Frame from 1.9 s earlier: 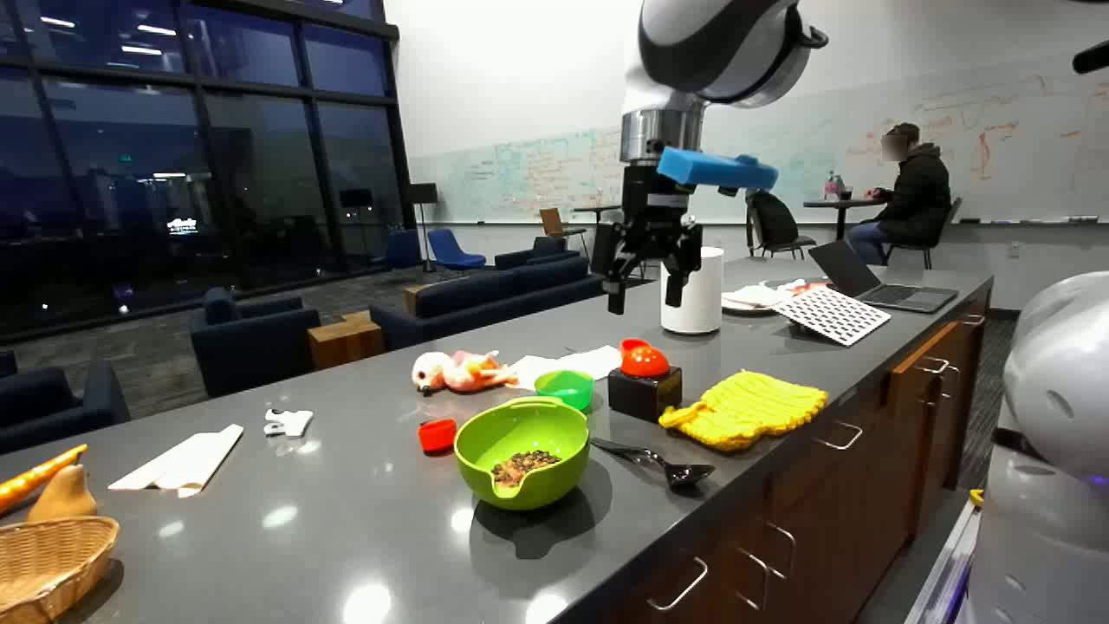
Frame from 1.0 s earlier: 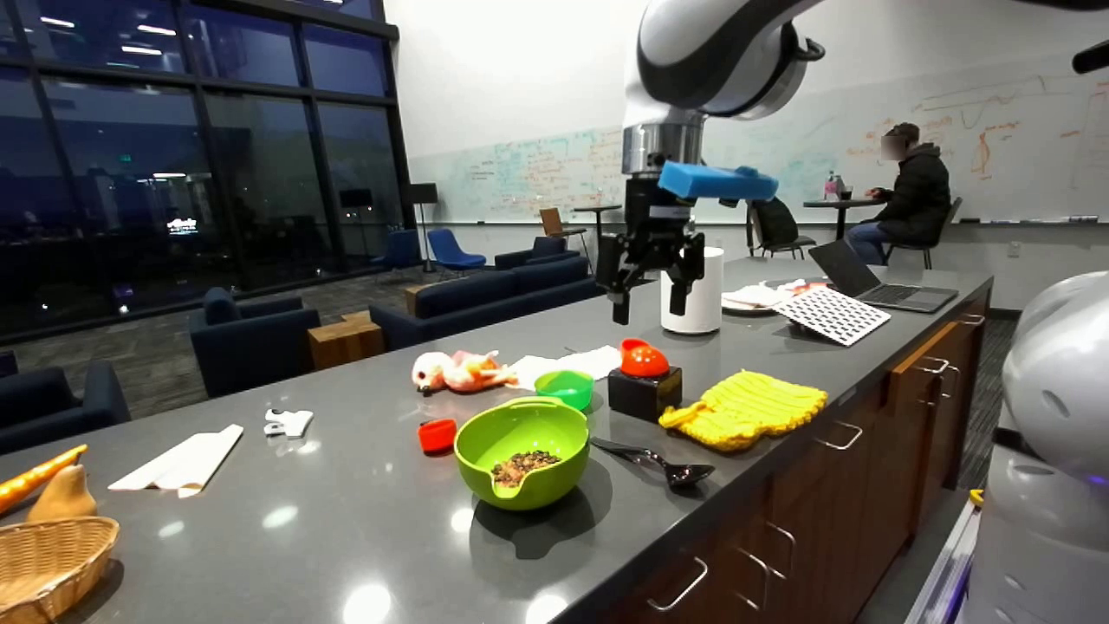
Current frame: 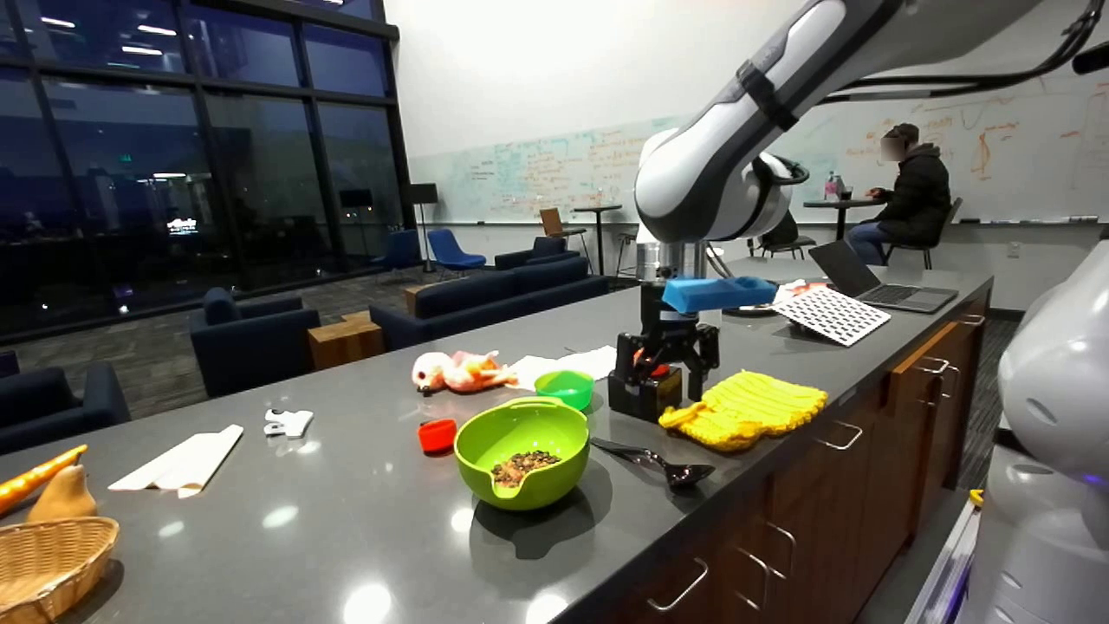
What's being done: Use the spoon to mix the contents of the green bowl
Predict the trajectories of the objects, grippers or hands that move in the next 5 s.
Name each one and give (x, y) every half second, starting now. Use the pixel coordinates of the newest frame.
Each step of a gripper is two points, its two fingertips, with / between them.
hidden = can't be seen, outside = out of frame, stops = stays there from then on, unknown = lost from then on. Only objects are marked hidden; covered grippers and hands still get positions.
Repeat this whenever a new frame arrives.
gripper: (692, 402)/(640, 412) (694, 405)/(644, 417) (696, 418)/(656, 437) (677, 427)/(642, 443) (653, 424)/(618, 433) (645, 439)/(608, 444) (653, 449)/(614, 449) (656, 450)/(616, 449) (657, 454)/(613, 459) (665, 453)/(621, 466) (671, 453)/(638, 466)

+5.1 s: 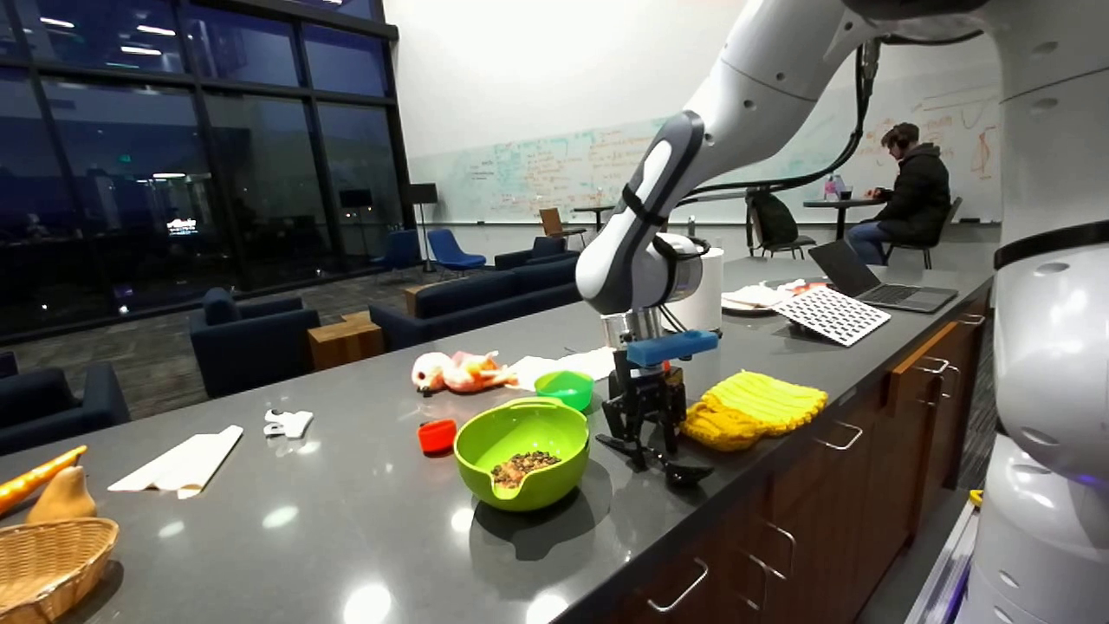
black serving spoon: (660, 461) (667, 457) (664, 431) (652, 393) (575, 364) (525, 395) (497, 439) stops
gripper: (671, 453)/(641, 464) (671, 455)/(660, 459) (679, 448)/(669, 453) (649, 389)/(640, 394) (574, 367)/(564, 369) (507, 395)/(497, 393) (490, 427)/(478, 426) (512, 419)/(487, 421) (544, 383)/(509, 385) (557, 381)/(522, 383) (538, 379)/(503, 383)

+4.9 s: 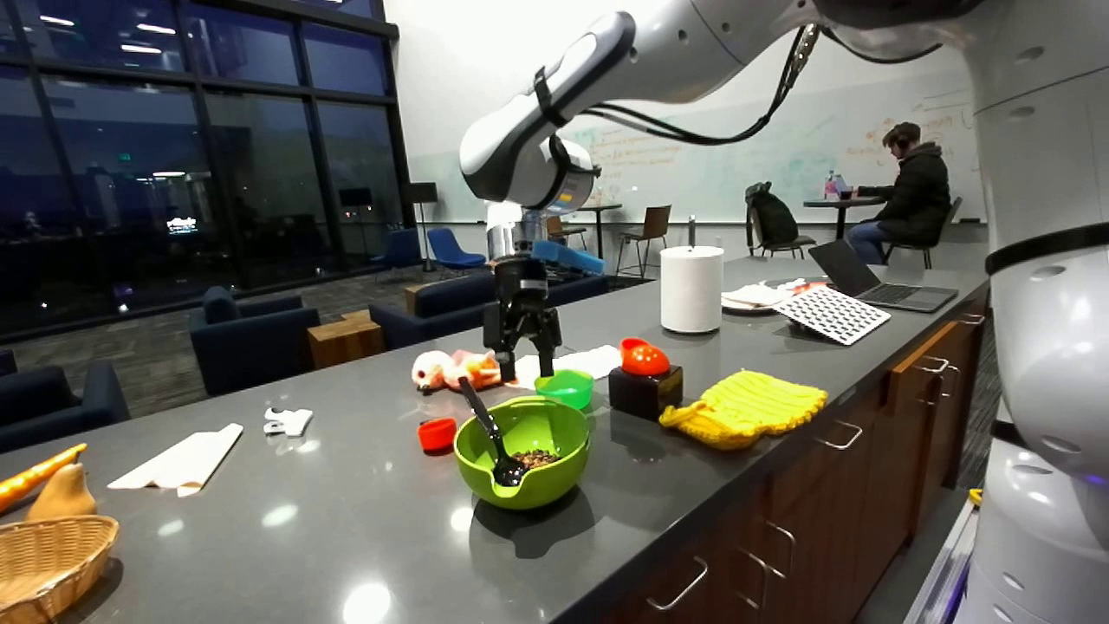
gripper: (545, 379)/(510, 383) (485, 381)/(446, 393) (458, 387)/(415, 405) (473, 380)/(428, 398) (455, 423)/(401, 441) (455, 435)/(399, 455) (460, 434)/(406, 458) (463, 432)/(413, 458) (461, 424)/(416, 450) (449, 437)/(425, 452) (435, 446)/(435, 446)

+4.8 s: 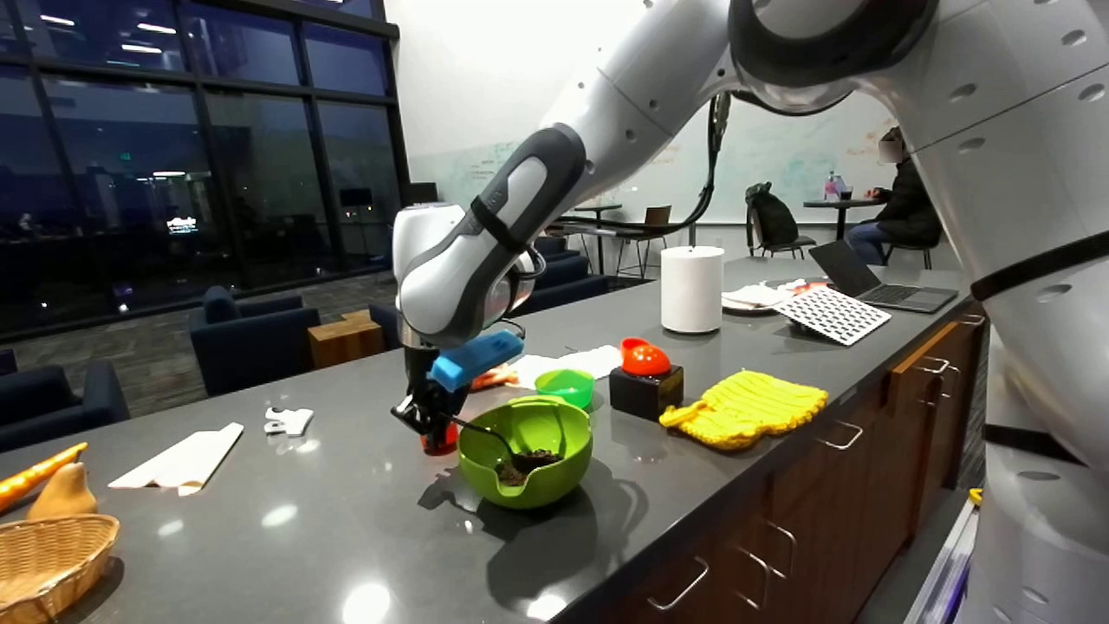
gripper: (440, 444)/(432, 449) (432, 444)/(432, 444) (406, 433)/(406, 433) (402, 438)/(393, 444) (416, 443)/(385, 466) (434, 433)/(392, 459) (438, 431)/(396, 457) (438, 431)/(396, 458) (433, 430)/(391, 456) (439, 431)/(399, 462) (452, 425)/(416, 459)

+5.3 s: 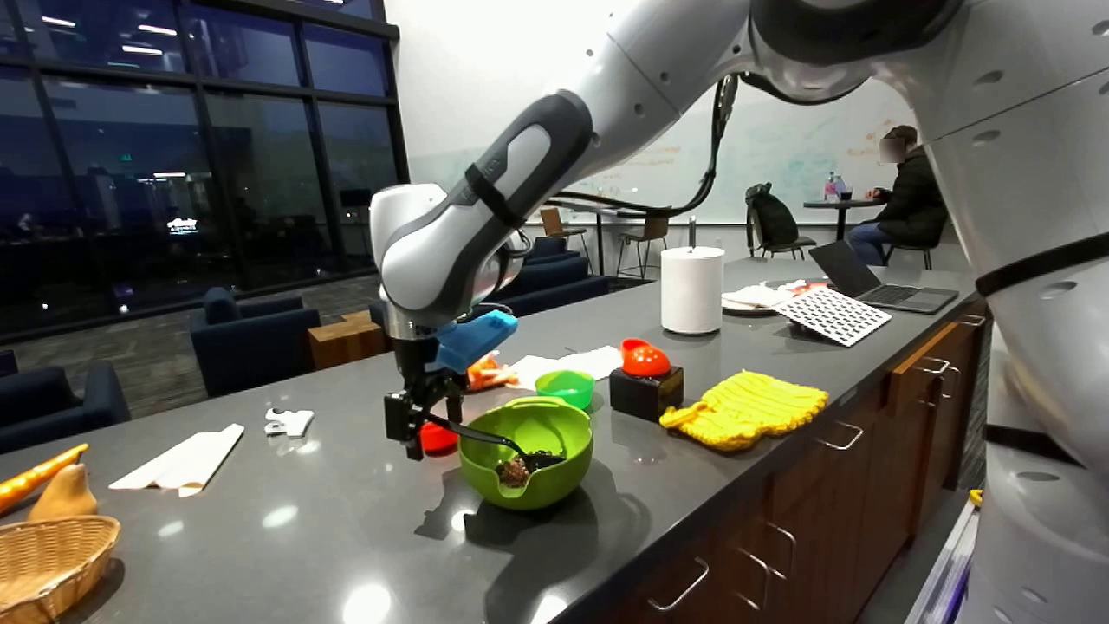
black serving spoon: (496, 444) (496, 444) (487, 448) (484, 444) (480, 444) (472, 444) (480, 433) (496, 424) (522, 421) (514, 421) (487, 420)
gripper: (453, 423)/(417, 456) (456, 435)/(429, 462) (450, 452)/(444, 458) (443, 453)/(443, 453) (417, 444)/(417, 445) (409, 436)/(408, 436) (417, 415)/(417, 415) (435, 400)/(434, 400) (464, 396)/(464, 396) (466, 400)/(465, 400) (443, 393)/(443, 393)

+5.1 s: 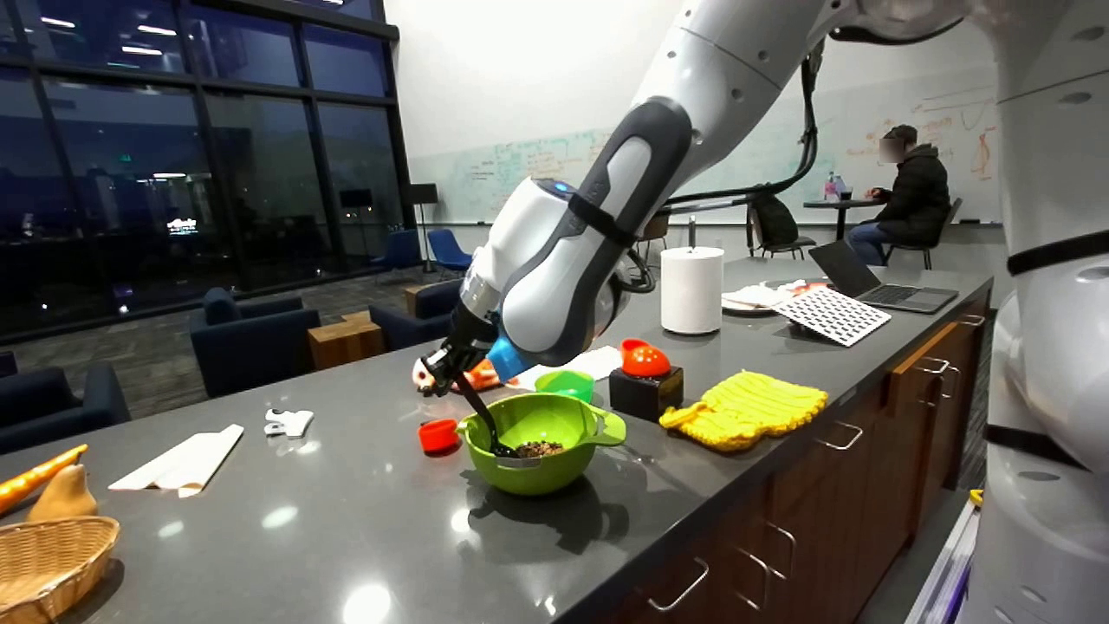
black serving spoon: (483, 419) (479, 418) (495, 420) (514, 416) (523, 416) (516, 421) (507, 425) (503, 428) stops
gripper: (438, 392)/(438, 392) (422, 393)/(422, 393) (446, 389)/(446, 389) (469, 389)/(469, 389) (472, 399)/(472, 399) (462, 402)/(457, 405) (448, 394)/(421, 409) (449, 399)/(408, 426) (446, 387)/(403, 422) (437, 373)/(390, 406) (449, 364)/(395, 386)

